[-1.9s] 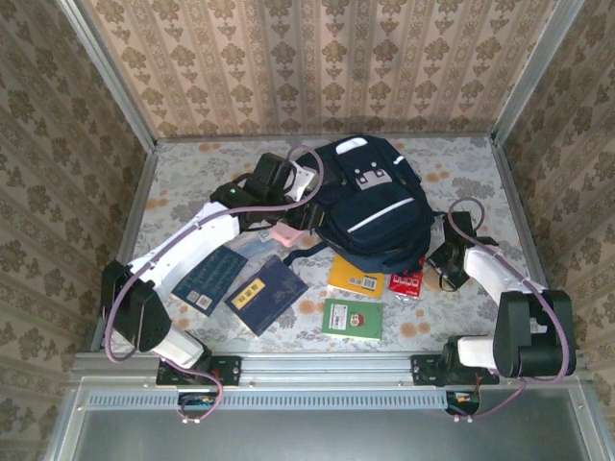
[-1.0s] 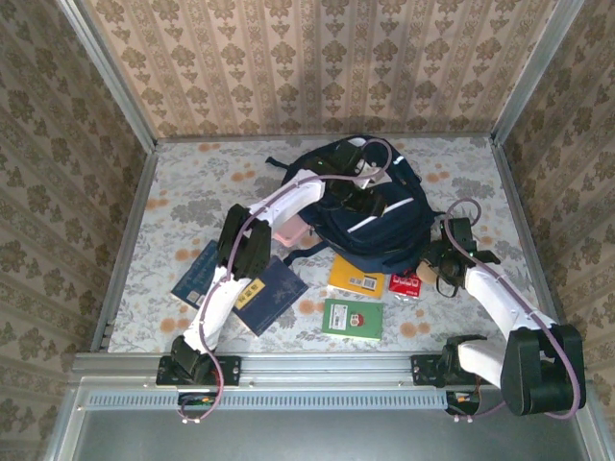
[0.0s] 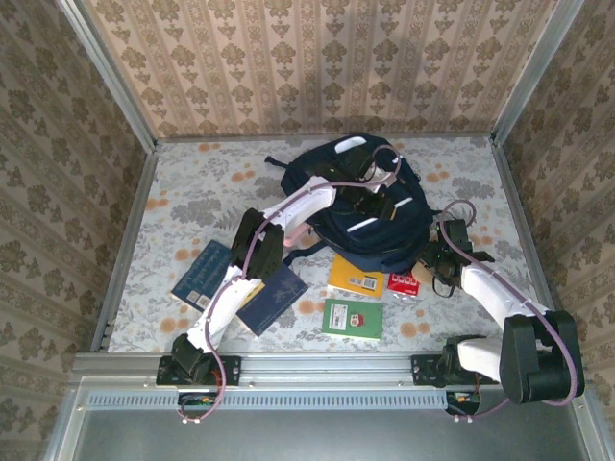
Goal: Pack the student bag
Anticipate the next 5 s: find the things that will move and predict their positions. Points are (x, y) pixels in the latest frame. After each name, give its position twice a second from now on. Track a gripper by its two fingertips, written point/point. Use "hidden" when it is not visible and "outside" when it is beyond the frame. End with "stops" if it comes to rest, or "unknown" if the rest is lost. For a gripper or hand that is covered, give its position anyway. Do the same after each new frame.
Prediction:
navy backpack: (362, 201) (360, 198) (346, 161) (318, 154) (312, 161) (311, 157) (296, 156) (284, 158) (286, 170) (276, 175) (275, 174)
tan glasses case: (430, 261) (431, 255) (422, 232) (409, 191) (365, 142) hidden hidden hidden hidden hidden hidden
robot's left gripper: (390, 218)/(393, 218) (387, 199)/(387, 199) (343, 112)/(343, 112) (305, 98)/(305, 98) (301, 105)/(301, 105) (296, 99)/(296, 99) (270, 88)/(270, 87) (275, 102)/(275, 102) (294, 129)/(294, 129) (285, 141)/(296, 138) (332, 221)/(344, 221)
robot's right gripper: (423, 256)/(436, 267) (427, 250)/(440, 262) (413, 234)/(428, 243) (398, 196)/(414, 203) (358, 146)/(372, 154) (299, 144)/(314, 158) (275, 149)/(297, 160) (314, 150)/(340, 154) (360, 220)/(386, 222) (404, 241)/(428, 255) (406, 248)/(429, 264)

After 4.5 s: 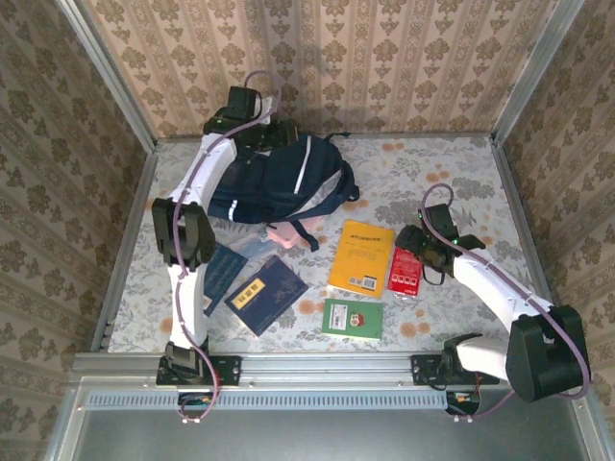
red flat packet: (406, 268) (404, 267) (402, 267) (400, 266) (396, 265) (392, 265) (401, 260) (393, 241) (367, 225) (354, 216) (352, 207)
robot's left gripper: (285, 141)/(296, 137) (332, 219)/(344, 219) (329, 250)/(340, 251) (333, 255)/(342, 255) (335, 256)/(343, 257) (335, 256)/(343, 257) (333, 255)/(342, 256) (330, 230)/(349, 231) (340, 210)/(354, 209) (353, 207)/(353, 207) (347, 195)/(347, 195)
robot's right gripper: (403, 240)/(427, 254) (406, 248)/(429, 264) (405, 248)/(426, 263) (396, 248)/(413, 261) (397, 246)/(408, 256) (399, 255)/(401, 257) (410, 253)/(411, 254) (413, 236)/(413, 236) (374, 212)/(374, 212) (370, 208)/(371, 208) (364, 205)/(371, 211)

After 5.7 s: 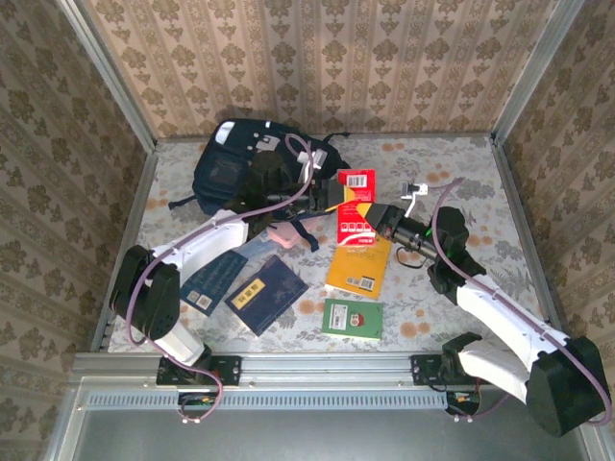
navy backpack: (273, 171) (273, 171) (273, 171) (275, 172) (284, 176) (299, 182) (312, 187) (314, 185) (312, 175) (297, 173) (286, 176)
red flat packet: (357, 208) (372, 221) (375, 224) (377, 225) (378, 224) (372, 209) (359, 189) hidden hidden hidden hidden
pink pencil case: (301, 218) (301, 218) (301, 218) (301, 220) (300, 222) (299, 225) (299, 229) stops
robot's left gripper: (349, 199)/(353, 196) (297, 150)/(310, 145) (296, 155)/(309, 150) (313, 168)/(322, 164) (315, 170)/(315, 170) (298, 129)/(298, 129) (312, 147)/(312, 147) (311, 131)/(311, 131) (299, 121)/(299, 120) (289, 123)/(289, 123) (300, 148)/(309, 142)
robot's right gripper: (360, 206)/(360, 207) (375, 220)/(376, 220) (378, 224)/(379, 224) (378, 225)/(379, 225) (382, 223)/(383, 223) (377, 211)/(377, 211) (346, 180)/(347, 181) (295, 176)/(301, 185) (289, 167)/(303, 181) (321, 164)/(337, 171) (360, 220)/(376, 224)

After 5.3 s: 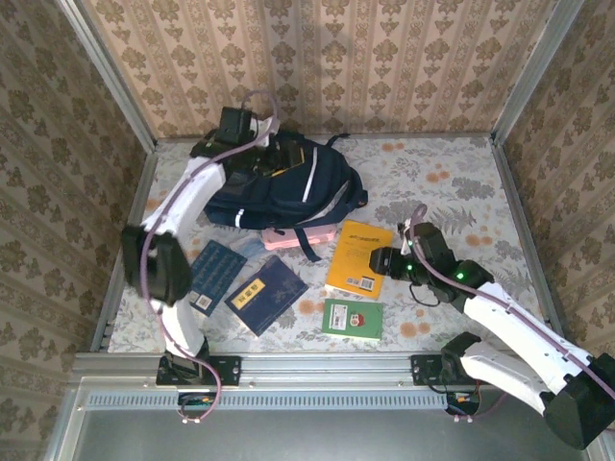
green notebook: (352, 319) (352, 319) (352, 319) (352, 319) (352, 319) (352, 319) (352, 316) (355, 312) (356, 294) (350, 264) (344, 242)
robot's left gripper: (290, 166)/(304, 160) (307, 274)/(323, 274) (319, 302)/(331, 301) (329, 306)/(337, 303) (322, 307)/(332, 305) (325, 314)/(332, 312) (326, 314)/(332, 312) (329, 312)/(334, 310) (316, 295)/(330, 292) (320, 263)/(332, 258) (327, 248)/(334, 241)
robot's right gripper: (372, 258)/(389, 260) (377, 303)/(397, 306) (373, 318)/(392, 323) (367, 319)/(383, 324) (369, 320)/(383, 324) (369, 321)/(381, 325) (368, 313)/(377, 317) (359, 313)/(366, 318) (363, 294)/(367, 296) (355, 258)/(356, 260) (351, 240)/(352, 243)

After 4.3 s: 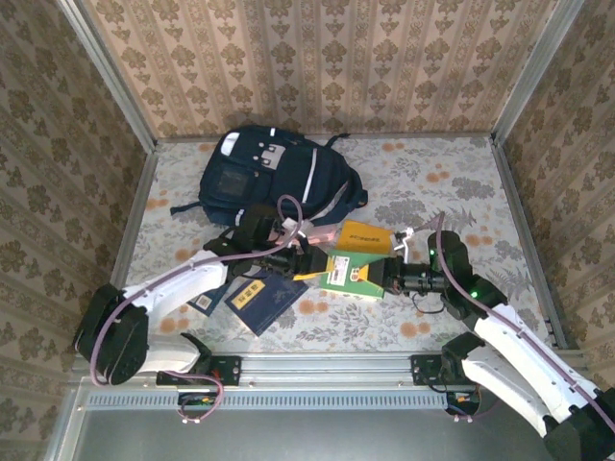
green notebook: (353, 274) (345, 249) (346, 240) (348, 245) (347, 249) (350, 248) (360, 248) (370, 250) (377, 254) (380, 257) (381, 260)
robot's left gripper: (317, 273)/(332, 268) (323, 254)/(333, 247) (329, 245)/(332, 240) (328, 245)/(329, 242) (333, 254)/(335, 251) (329, 248)/(329, 248) (329, 248)/(329, 248) (296, 195)/(308, 191) (293, 171)/(308, 167) (309, 172)/(320, 168) (323, 174)/(327, 173)
robot's right gripper: (359, 273)/(361, 275) (351, 245)/(352, 248) (353, 237)/(354, 240) (355, 245)/(356, 247) (354, 250)/(355, 252) (359, 249)/(360, 251) (353, 247)/(354, 250) (375, 253)/(379, 255) (379, 252)/(382, 254) (378, 256)/(382, 258) (378, 259)/(382, 260)

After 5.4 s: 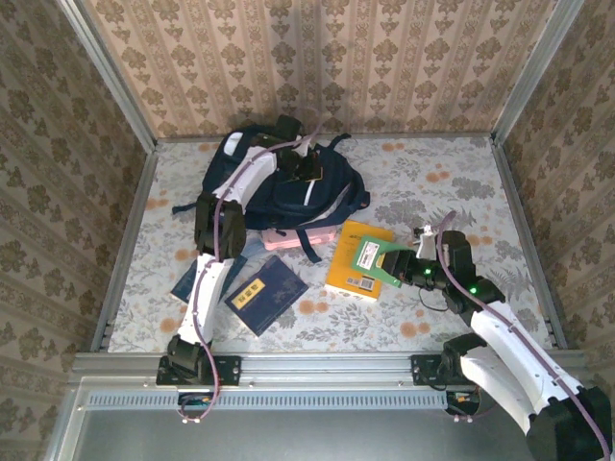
green notebook: (381, 261) (380, 238) (347, 196) (307, 182) hidden hidden hidden hidden hidden hidden hidden
robot's left gripper: (319, 177)/(319, 177) (295, 142)/(295, 142) (289, 138)/(289, 138) (293, 134)/(293, 134) (290, 129)/(290, 129) (281, 123)/(281, 123) (278, 125)/(278, 125) (276, 129)/(280, 125) (245, 158)/(262, 150) (257, 248)/(274, 237) (254, 256)/(271, 245)
robot's right gripper: (379, 260)/(382, 262) (379, 237)/(382, 239) (348, 194)/(351, 197) (305, 175)/(308, 179) (285, 168)/(288, 172) (260, 171)/(276, 184) (286, 167)/(307, 177) (324, 185)/(344, 191) (316, 233)/(337, 228) (314, 238)/(338, 233) (298, 243)/(318, 240)

